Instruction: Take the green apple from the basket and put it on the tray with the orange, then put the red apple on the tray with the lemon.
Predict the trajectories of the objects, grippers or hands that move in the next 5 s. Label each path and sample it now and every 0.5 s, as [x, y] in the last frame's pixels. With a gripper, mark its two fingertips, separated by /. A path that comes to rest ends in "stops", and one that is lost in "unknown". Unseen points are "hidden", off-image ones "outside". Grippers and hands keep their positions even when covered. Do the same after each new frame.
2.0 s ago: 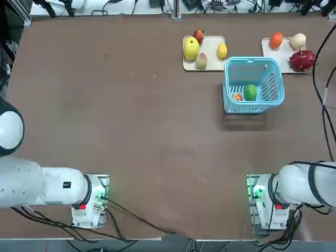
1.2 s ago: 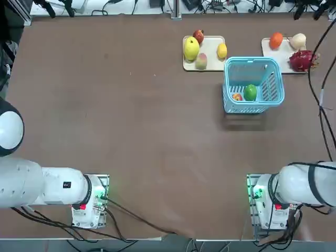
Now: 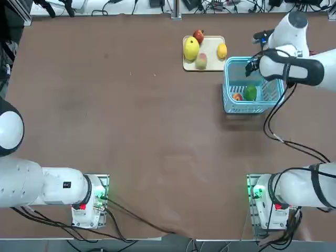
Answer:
green apple: [250, 93] [250, 93] [250, 93] [250, 93] [250, 93] [250, 94] [252, 91] [255, 85] [257, 80] [271, 58] [278, 46]
right gripper: [247, 76]/[262, 78] [245, 84]/[259, 87] [244, 90]/[258, 93] [244, 91]/[258, 94] [244, 92]/[257, 95] [244, 93]/[256, 96] [246, 91]/[257, 93] [249, 85]/[260, 87] [252, 78]/[264, 80] [266, 56]/[278, 55] [273, 45]/[286, 43]

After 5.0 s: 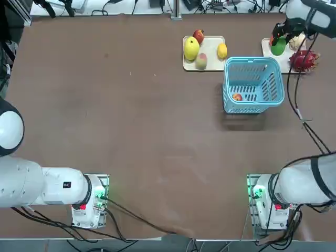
green apple: [278, 46] [280, 47] [280, 56] [279, 58] [279, 58] [279, 58] [279, 58] [279, 58] [279, 58] hidden hidden
right gripper: [273, 45]/[286, 43] [275, 47]/[287, 45] [274, 56]/[286, 54] [276, 51]/[289, 50] [285, 30]/[300, 30] [280, 26]/[296, 27] [269, 28]/[286, 29] [245, 47]/[261, 50] [238, 67]/[254, 71] [237, 78]/[251, 82] [234, 85]/[248, 89]

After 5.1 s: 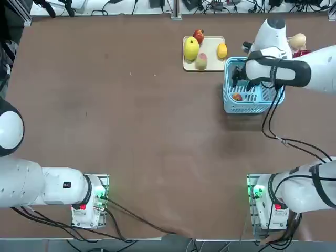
red apple: [237, 99] [237, 99] [237, 99] [237, 99] [237, 99] [237, 99] [237, 99] [238, 96] [243, 84] [246, 69] [238, 47]
right gripper: [234, 87]/[247, 90] [232, 92]/[245, 96] [231, 93]/[244, 97] [231, 94]/[244, 98] [232, 95]/[243, 98] [232, 96]/[243, 99] [232, 97]/[243, 100] [233, 94]/[244, 97] [238, 82]/[250, 85] [240, 67]/[254, 70] [232, 45]/[246, 49]

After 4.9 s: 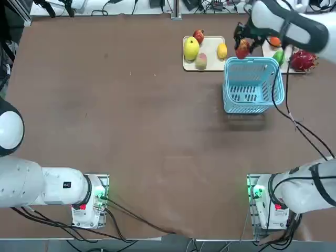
red apple: [243, 49] [226, 40] [219, 45] [217, 50] [214, 53] [213, 57] stops
right gripper: [236, 48]/[250, 51] [220, 38]/[233, 41] [213, 43]/[226, 46] [211, 48]/[223, 51] [208, 52]/[220, 55] [207, 51]/[219, 54] [212, 43]/[224, 47] [229, 24]/[244, 26] [257, 12]/[275, 12] [297, 11]/[317, 12] [295, 15]/[316, 16]

